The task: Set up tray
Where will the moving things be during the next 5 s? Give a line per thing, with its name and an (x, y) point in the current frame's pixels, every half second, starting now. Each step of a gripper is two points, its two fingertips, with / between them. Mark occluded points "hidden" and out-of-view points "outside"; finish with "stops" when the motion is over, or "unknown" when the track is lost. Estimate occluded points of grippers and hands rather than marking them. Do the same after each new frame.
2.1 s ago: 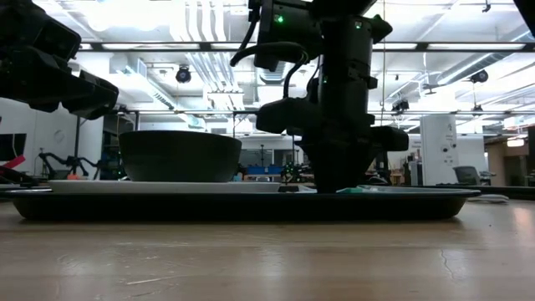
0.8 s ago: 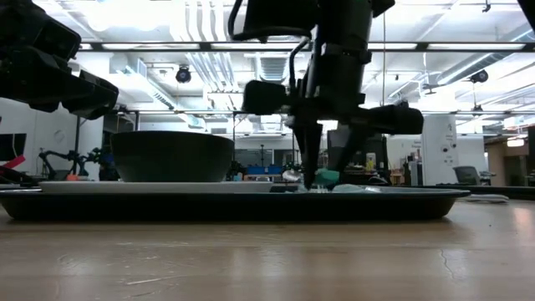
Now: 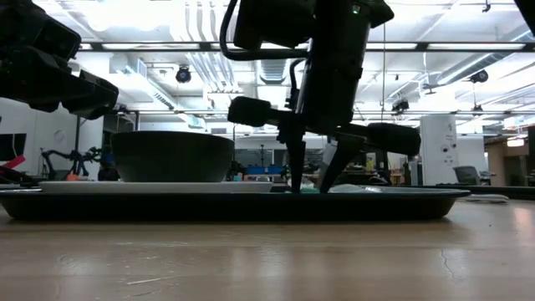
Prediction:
robot's right gripper: (304, 202)/(314, 204) (307, 194)/(324, 196) (305, 195)/(331, 199) (307, 183)/(329, 185) (305, 162)/(321, 163) (356, 120)/(367, 119) (417, 134)/(426, 133) (452, 161)/(461, 160) (447, 184)/(456, 184) (457, 201)/(467, 201) (461, 203)/(466, 203)

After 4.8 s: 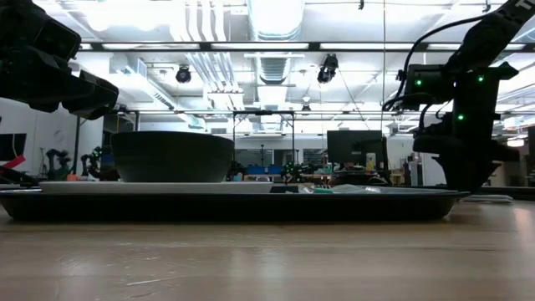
grey-handled knife: (482, 199) (480, 198) (461, 191) (450, 183) (438, 176) (440, 171) (426, 174) (401, 182) (376, 191) (368, 191) (365, 191)
robot's right gripper: (458, 203)/(468, 202) (463, 202)/(464, 202) (447, 192)/(448, 192) (441, 187)/(441, 187) (429, 178)/(430, 178) (437, 173)/(438, 174) (400, 168)/(402, 168) (365, 180)/(366, 180) (375, 195)/(377, 195) (361, 194)/(367, 195) (364, 197)/(370, 198)

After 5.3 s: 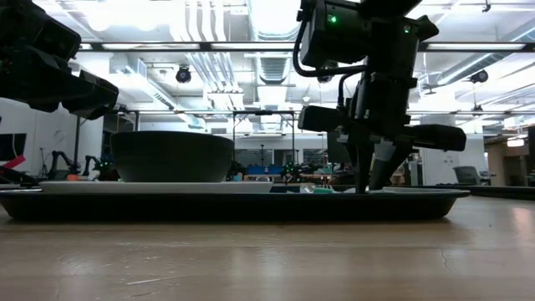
robot's right gripper: (364, 198)/(370, 198) (359, 198)/(377, 200) (343, 187)/(367, 191) (300, 145)/(316, 150) (269, 118)/(277, 119) (276, 129)/(278, 127) (306, 109)/(305, 111) (349, 90)/(347, 93) (388, 76)/(383, 81) (410, 65)/(404, 72) (423, 50)/(415, 56)

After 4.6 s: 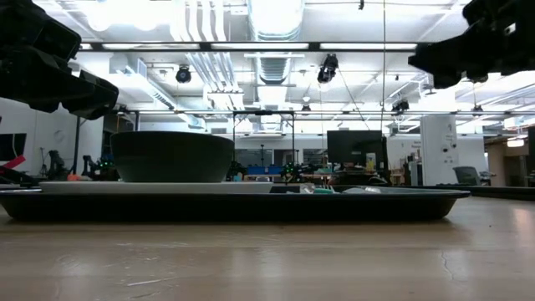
robot's right gripper: (413, 57)/(406, 64) (424, 52)/(417, 57) (425, 56)/(418, 60) (426, 73)/(418, 76) (424, 81)/(416, 84) stops

